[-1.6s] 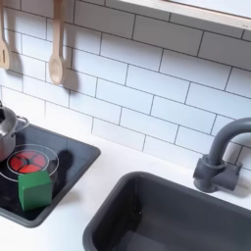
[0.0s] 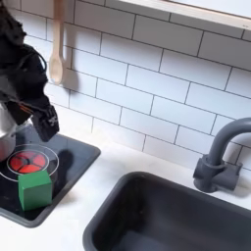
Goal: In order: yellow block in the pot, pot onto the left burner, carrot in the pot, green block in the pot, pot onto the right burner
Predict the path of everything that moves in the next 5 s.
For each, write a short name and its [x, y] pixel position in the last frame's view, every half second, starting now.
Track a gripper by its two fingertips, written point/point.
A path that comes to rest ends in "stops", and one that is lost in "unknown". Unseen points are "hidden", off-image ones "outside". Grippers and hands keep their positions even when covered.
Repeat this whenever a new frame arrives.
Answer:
green block: [35, 191] [35, 191] [35, 191] [35, 191] [35, 191] [35, 191] [36, 191] [38, 190] [40, 188] [43, 189] [45, 189]
gripper: [25, 119]/[48, 131] [37, 128]/[59, 141] [34, 143]/[53, 159] [32, 162]/[51, 181] [30, 171]/[50, 192] [25, 171]/[44, 191] [26, 175]/[45, 195] [29, 173]/[47, 193] [31, 171]/[49, 191] [31, 170]/[49, 190] [37, 169]/[55, 190]

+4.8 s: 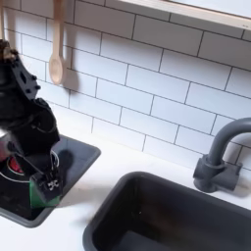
green block: [45, 189] [45, 189] [45, 189] [45, 189] [44, 191] [44, 194] [45, 196] [44, 187] [26, 167] hidden hidden
gripper: [34, 171]/[52, 191] [38, 166]/[55, 187] [39, 164]/[56, 185] [40, 165]/[58, 185] [43, 173]/[60, 194] [43, 182]/[59, 203] [45, 191]/[60, 209] [47, 193]/[56, 204] [37, 162]/[46, 172] outside/[7, 158] outside

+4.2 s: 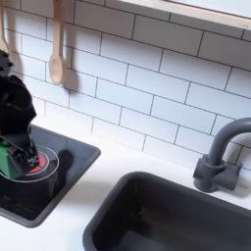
gripper: [22, 155]/[32, 164] outside outside outside outside outside/[3, 120] outside/[4, 128] outside/[2, 125] outside outside/[12, 115] outside/[19, 129]

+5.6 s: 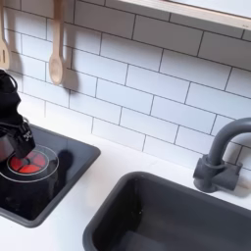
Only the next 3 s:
green block: hidden hidden hidden [7, 148] [25, 151] [35, 152] [37, 154]
steel pot: [5, 133] [7, 135] [9, 138] [11, 140] [20, 142] [28, 143] [30, 145]
orange toy carrot: hidden hidden hidden hidden [4, 142] [11, 143] [13, 145]
yellow block: hidden hidden hidden [3, 135] [20, 134] [30, 135] [32, 136]
gripper: [5, 138]/[27, 146] [10, 146]/[19, 150] [14, 149]/[15, 149] [26, 150]/[26, 150] [45, 151]/[46, 151] [56, 152]/[57, 153] [56, 146]/[70, 155]

